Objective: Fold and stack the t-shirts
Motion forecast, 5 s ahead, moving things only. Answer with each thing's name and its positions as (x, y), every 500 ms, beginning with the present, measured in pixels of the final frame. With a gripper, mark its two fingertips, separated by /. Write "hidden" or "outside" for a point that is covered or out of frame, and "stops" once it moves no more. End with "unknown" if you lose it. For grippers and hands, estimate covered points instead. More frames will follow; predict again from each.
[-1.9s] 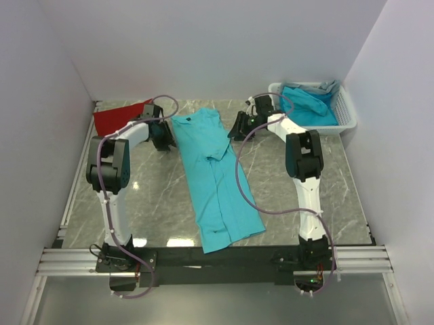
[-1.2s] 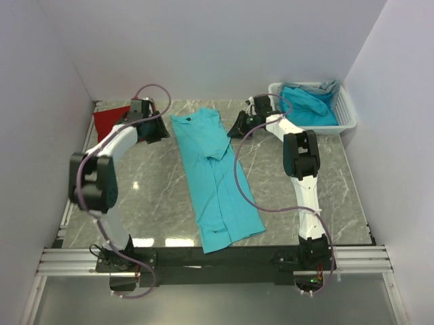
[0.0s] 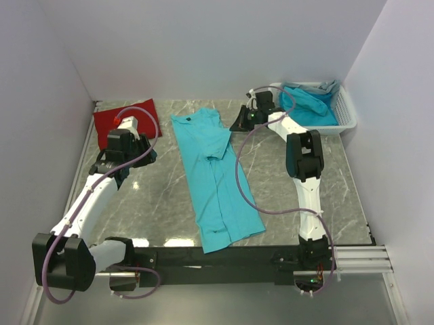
robot's left gripper: (146, 156)/(156, 154) (146, 156)/(156, 154) (146, 156)/(156, 154) (143, 156)/(157, 153) (177, 163)/(194, 173) (201, 201)/(207, 223) (221, 250)/(226, 265) (210, 240)/(219, 250) (208, 244)/(217, 253) (211, 246)/(214, 249) (210, 246)/(213, 248)
robot's right gripper: (230, 130)/(230, 130) (222, 128)/(222, 128) (203, 141)/(204, 141) (196, 153)/(200, 149) (228, 179)/(232, 156) (257, 230)/(249, 209) (262, 236)/(254, 219) (264, 234)/(257, 219) (265, 233)/(258, 218) (263, 235)/(256, 222) (263, 236)/(256, 224)

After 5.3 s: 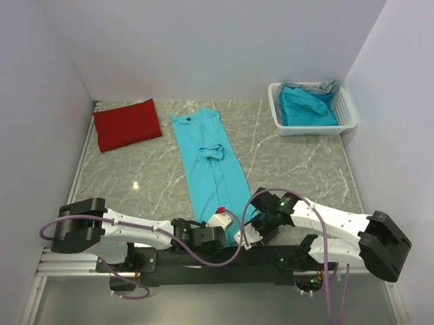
turquoise t-shirt: (215, 180) (215, 179) (214, 176) (211, 166) (209, 158) (207, 152) stops
robot's left gripper: (208, 246)/(211, 248) (209, 246)/(211, 248) (213, 236)/(213, 236) (201, 203)/(201, 203) (189, 168)/(189, 168) (186, 150)/(186, 150) (175, 142)/(187, 142) (169, 139)/(185, 147) (191, 184)/(196, 201) (190, 185)/(193, 193) (191, 188)/(191, 188)
robot's right gripper: (262, 237)/(255, 228) (257, 231)/(257, 231) (254, 225)/(254, 225) (246, 193)/(246, 193) (230, 154)/(230, 154) (227, 141)/(227, 141) (224, 134)/(229, 121) (240, 154)/(242, 136) (246, 181)/(242, 164) (242, 185)/(237, 168) (243, 190)/(237, 174)

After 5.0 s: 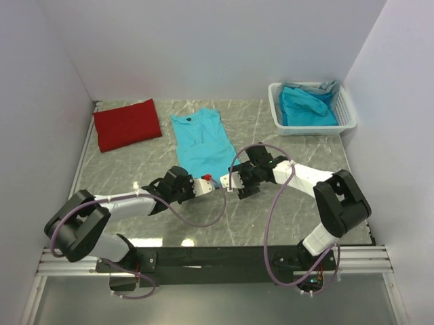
turquoise t-shirt: (207, 152) (205, 154) (215, 168) (220, 171) (220, 163) (220, 153) (219, 148) (219, 144) stops
robot's left gripper: (191, 188)/(191, 188) (192, 192)/(192, 192) (195, 202)/(195, 202) (198, 209)/(198, 209) (192, 161)/(192, 161) (194, 135)/(194, 135) (194, 131)/(194, 131) (193, 126)/(193, 126) (177, 96)/(196, 105) (170, 112)/(187, 108) (184, 141)/(199, 134)
robot's right gripper: (243, 191)/(237, 175) (238, 181)/(235, 174) (245, 192)/(245, 192) (252, 209)/(252, 209) (241, 157)/(241, 157) (239, 137)/(239, 137) (240, 133)/(240, 133) (240, 128)/(240, 128) (239, 124)/(249, 112) (235, 144)/(243, 133) (247, 156)/(254, 147)

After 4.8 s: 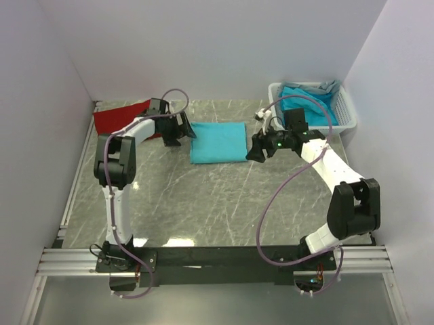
turquoise t-shirt: (218, 143) (218, 143) (205, 140) (189, 136) (175, 131) (164, 125) (154, 119) (151, 115) (146, 113) (142, 115) (140, 117)
robot's left gripper: (181, 144)/(196, 137) (190, 143)/(203, 136) (204, 145)/(205, 145) (188, 138)/(188, 138) (157, 123)/(157, 123) (144, 111)/(144, 111) (141, 101)/(141, 101) (140, 97)/(140, 97) (134, 94)/(134, 94) (125, 99)/(125, 99) (125, 102)/(125, 102)
robot's right gripper: (246, 157)/(253, 148) (247, 155)/(254, 146) (251, 152)/(258, 143) (253, 151)/(260, 143) (253, 151)/(260, 142) (253, 152)/(259, 143) stops

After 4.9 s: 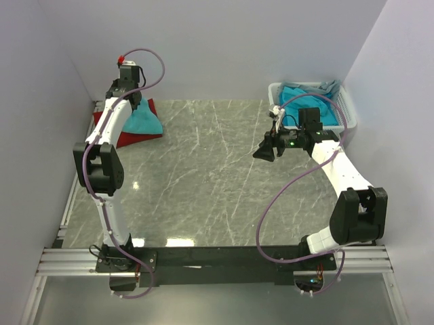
turquoise t-shirt: (140, 118) (144, 115) (180, 102) (202, 110) (215, 112) (227, 114) (223, 144) (217, 147) (213, 150) (211, 150) (207, 124)
robot's left gripper: (125, 102)/(125, 102) (138, 96)/(138, 96) (174, 87)/(174, 87) (200, 94)/(200, 94) (210, 93)/(210, 93) (220, 103)/(220, 103) (208, 147)/(208, 147) (196, 152)/(196, 152) (196, 154)/(196, 154) (195, 152)/(195, 152) (193, 117)/(193, 117)
robot's right gripper: (253, 155)/(259, 146) (253, 155)/(259, 146) (253, 155)/(259, 146) (250, 155)/(256, 147) (245, 158)/(251, 151) (248, 155)/(254, 149) (250, 155)/(256, 149) (240, 155)/(251, 151) (230, 155)/(241, 154) (231, 161)/(233, 162) (227, 123)/(227, 123)

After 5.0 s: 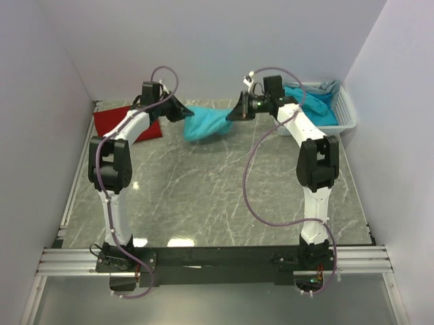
turquoise t-shirt: (207, 123) (213, 153) (213, 168) (213, 178) (211, 179) (213, 173) (217, 163) (219, 157) (218, 155) (199, 146) (184, 138)
robot's left gripper: (193, 114)/(193, 114) (194, 137)/(194, 137) (197, 179)/(197, 179) (181, 177)/(192, 173) (170, 169)/(184, 162) (175, 170)/(188, 162) (179, 164)/(191, 156) (191, 151)/(198, 146) (192, 146)/(192, 146) (182, 125)/(182, 125) (166, 114)/(166, 114)
robot's right gripper: (226, 119)/(226, 119) (235, 146)/(235, 146) (248, 194)/(253, 194) (241, 163)/(249, 162) (225, 166)/(233, 166) (228, 157)/(228, 157) (231, 141)/(231, 141) (232, 141)/(232, 141) (235, 140)/(235, 140) (235, 137)/(246, 136) (237, 134)/(248, 132)

